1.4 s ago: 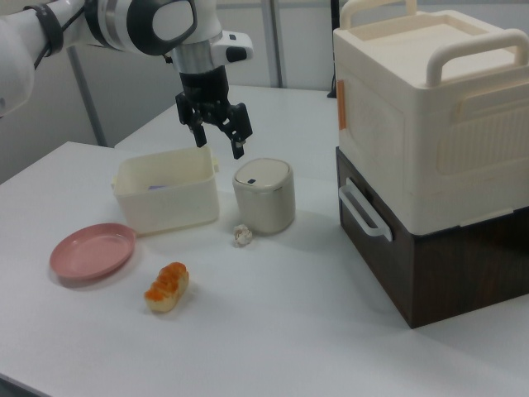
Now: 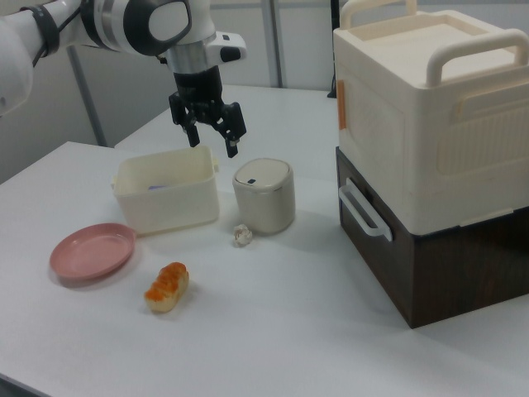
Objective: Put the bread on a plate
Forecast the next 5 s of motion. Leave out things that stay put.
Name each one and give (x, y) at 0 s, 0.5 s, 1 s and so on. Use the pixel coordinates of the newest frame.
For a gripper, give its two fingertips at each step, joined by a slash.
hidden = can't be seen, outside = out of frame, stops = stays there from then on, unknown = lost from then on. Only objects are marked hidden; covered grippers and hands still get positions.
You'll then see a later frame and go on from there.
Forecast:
orange-topped bread roll: (167, 287) (167, 287) (167, 287) (167, 287) (167, 287) (167, 287) (166, 279) (165, 263) (154, 250) (128, 243) (102, 237)
gripper: (233, 156)/(199, 147) (219, 153)/(184, 146) (212, 165)/(176, 159) (180, 213)/(143, 211) (167, 270)/(129, 275) (178, 281)/(140, 289) (174, 288)/(160, 291) (173, 281)/(167, 282) (140, 240)/(135, 242) (85, 221)/(81, 221) (92, 236)/(88, 236)

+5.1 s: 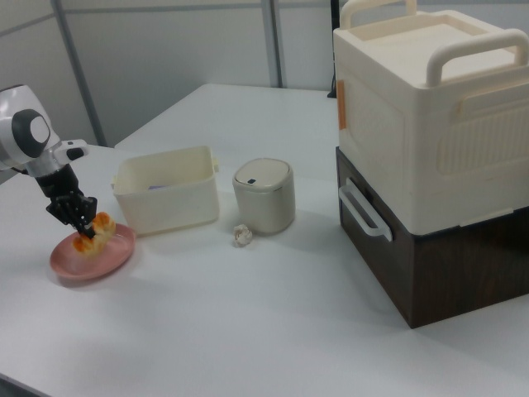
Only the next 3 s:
orange-topped bread roll: (94, 235) (84, 244) (77, 251) stops
gripper: (92, 237)/(89, 238) (84, 242)/(65, 244) (97, 230)/(66, 238) (131, 205)/(95, 216) (201, 166)/(166, 163) (234, 152)/(201, 141) (221, 143)/(187, 131)

